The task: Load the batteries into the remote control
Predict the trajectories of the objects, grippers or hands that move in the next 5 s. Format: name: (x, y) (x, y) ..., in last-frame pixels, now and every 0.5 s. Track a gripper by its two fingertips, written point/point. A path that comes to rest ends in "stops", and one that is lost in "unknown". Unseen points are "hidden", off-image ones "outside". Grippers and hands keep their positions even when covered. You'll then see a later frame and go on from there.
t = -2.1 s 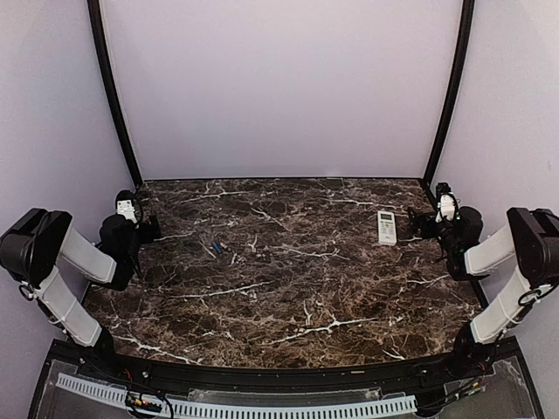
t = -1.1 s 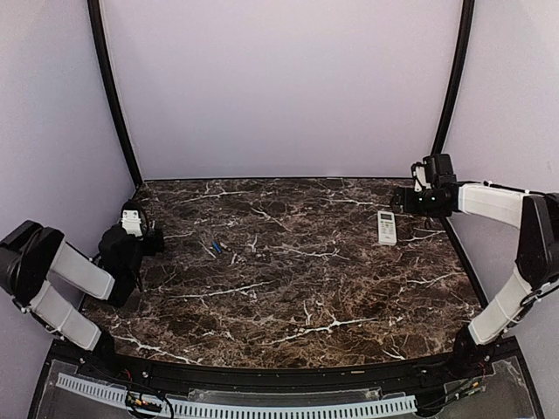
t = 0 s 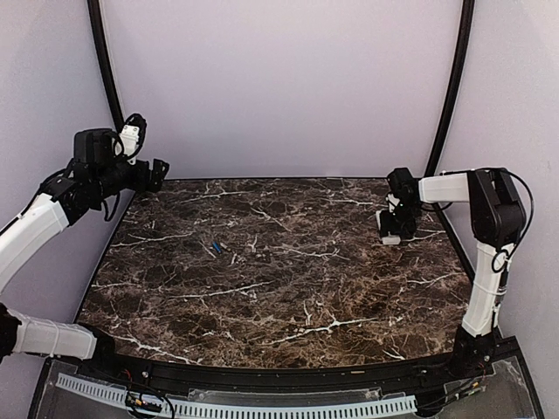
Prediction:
white remote control: (388, 228) (348, 238) (277, 259) (248, 275) (247, 271) (248, 266) (249, 261) (248, 259) (247, 252) (244, 239) (240, 238)
white battery cover: hidden hidden hidden hidden hidden hidden (269, 250) (267, 247) (267, 240) (265, 228) (260, 227)
robot's left gripper: (137, 159)/(169, 167) (181, 186)/(201, 215) (236, 243)/(232, 282) (236, 259)/(233, 277) (235, 269)/(234, 275) (235, 262)/(236, 269) (238, 267)/(239, 273) (238, 271)/(238, 277) (226, 235)/(237, 275) (231, 232)/(240, 261) (226, 234)/(235, 259)
robot's right gripper: (382, 234)/(397, 234) (352, 241)/(365, 239) (271, 281)/(282, 274) (253, 286)/(262, 279) (254, 285)/(262, 279) (276, 265)/(277, 234) (262, 270)/(261, 253) (257, 263)/(257, 258) (258, 245)/(260, 243) (250, 241)/(252, 240) (248, 234)/(267, 229)

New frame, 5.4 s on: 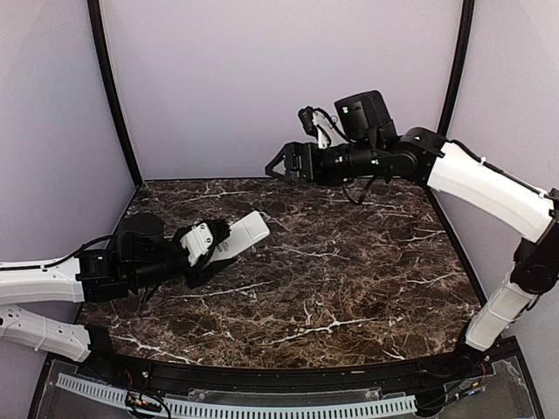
white remote control: (238, 237) (243, 240) (248, 242) (252, 245) stops
white battery cover: (256, 226) (261, 229) (266, 232) (271, 235) (276, 239) (275, 236) (274, 233) (274, 234) (273, 236) stops
robot's left gripper: (222, 236)/(234, 259) (229, 242)/(241, 263) (233, 241)/(245, 262) (238, 240)/(248, 263) (241, 242)/(250, 265) (242, 241)/(251, 264) (241, 239)/(249, 262) (240, 240)/(249, 264) (239, 242)/(247, 266) stops
robot's right gripper: (266, 171)/(298, 174) (280, 159)/(313, 167) (297, 160)/(329, 166) (284, 191)/(307, 187) (267, 222)/(285, 216) (264, 238)/(278, 233) (269, 239)/(273, 238) (274, 243)/(277, 242) (281, 239)/(287, 238) stops

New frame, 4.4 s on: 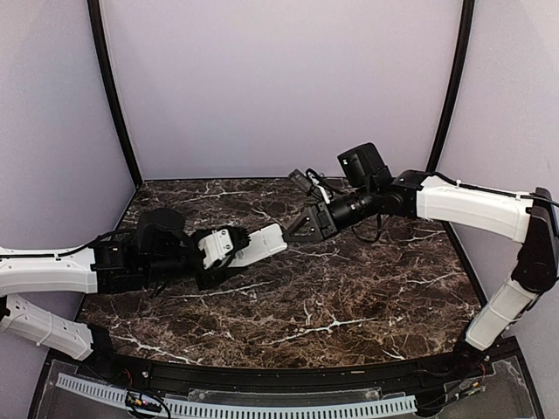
white remote control: (255, 246) (255, 246) (256, 247) (255, 251) (255, 256) (253, 260) (252, 265) stops
white battery cover: (273, 238) (273, 238) (274, 239) (274, 243) (274, 247) (271, 251) (263, 250) (250, 288) stops
robot's left gripper: (238, 244)/(247, 268) (238, 244)/(247, 268) (238, 244)/(246, 267) (238, 245)/(247, 268) (238, 251)/(246, 273) (237, 256)/(245, 278) (236, 257)/(243, 279) (236, 258)/(244, 280) (239, 265)/(246, 287) (240, 267)/(245, 290) (239, 261)/(245, 285)
robot's right gripper: (285, 238)/(289, 237) (282, 238)/(286, 238) (280, 239)/(282, 239) (280, 241)/(282, 241) (278, 249)/(282, 248) (278, 254)/(280, 253) (271, 251)/(273, 251) (268, 253)/(271, 253) (280, 238)/(290, 238) (272, 259)/(279, 259) (271, 264)/(273, 265)

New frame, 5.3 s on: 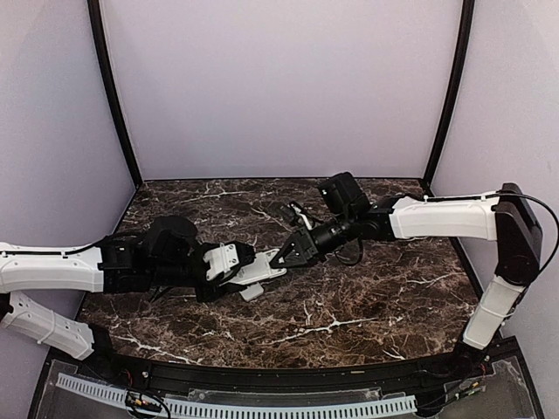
white remote control: (256, 268) (269, 290) (290, 314) (300, 322) stops
robot's left gripper: (239, 263)/(245, 286) (244, 272)/(249, 303) (235, 261)/(247, 295) (215, 238)/(237, 264) (208, 235)/(232, 259) (198, 228)/(225, 234) (205, 241)/(221, 243) (205, 248)/(220, 250) (211, 248)/(215, 249) (199, 252)/(202, 252) (228, 209)/(230, 210)
robot's right gripper: (272, 266)/(274, 267) (288, 282)/(289, 282) (314, 312)/(316, 312) (323, 318)/(328, 320) (329, 317)/(337, 319) (330, 297)/(338, 297) (332, 297)/(340, 297) (333, 298)/(341, 298) (332, 297)/(340, 296) (331, 292)/(339, 291) (315, 232)/(321, 230)

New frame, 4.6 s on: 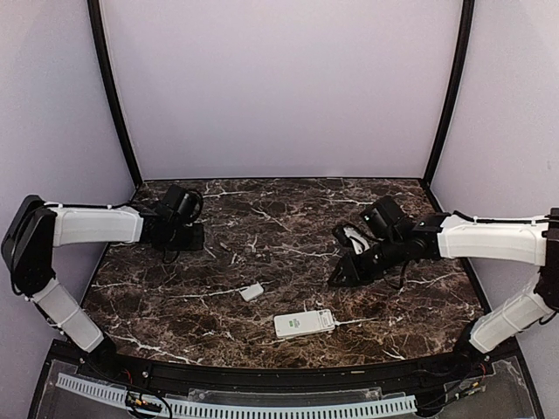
blue battery: hidden hidden (276, 225) (280, 224) (284, 230) (285, 230) (286, 230) (299, 242) (326, 267) (354, 292) (364, 306)
robot's left gripper: (196, 240)/(198, 240) (239, 209)/(241, 211) (274, 229)/(276, 232) (278, 230)/(280, 233) (283, 233)/(284, 237) (283, 233)/(284, 236) (282, 233)/(284, 235) (281, 230)/(284, 235) (273, 225)/(293, 258) (248, 225)/(274, 258) (243, 230)/(269, 262)
robot's right gripper: (329, 282)/(337, 282) (305, 214)/(310, 212) (283, 207)/(284, 201) (283, 226)/(283, 218) (282, 224)/(282, 221) (281, 228)/(281, 224) (281, 224)/(282, 222) (279, 220)/(279, 218) (287, 226)/(288, 225) (353, 282)/(355, 281) (359, 302)/(362, 302)

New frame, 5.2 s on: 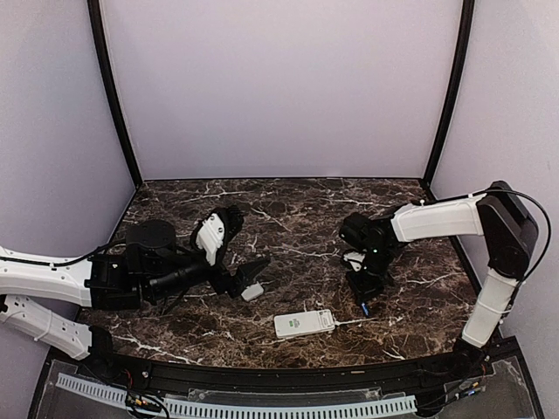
blue battery: (364, 309) (358, 306) hidden hidden hidden (355, 308) (354, 300) (351, 297) (344, 300) (340, 306) (336, 314)
robot's left gripper: (242, 229)/(268, 261) (238, 225)/(265, 258) (233, 222)/(260, 254) (230, 224)/(257, 257) (224, 224)/(251, 256) (231, 268)/(251, 306) (221, 269)/(243, 304) (197, 256)/(224, 285) (224, 278)/(246, 313) (271, 304)/(282, 340) (280, 317)/(287, 343)
robot's right gripper: (358, 302)/(361, 301) (351, 300)/(360, 297) (354, 301)/(365, 299) (360, 310)/(368, 308) (359, 312)/(361, 312) (360, 315)/(362, 314) (359, 308)/(361, 308) (356, 306)/(357, 305) (350, 308)/(352, 308) (346, 314)/(348, 314) (343, 324)/(345, 324)

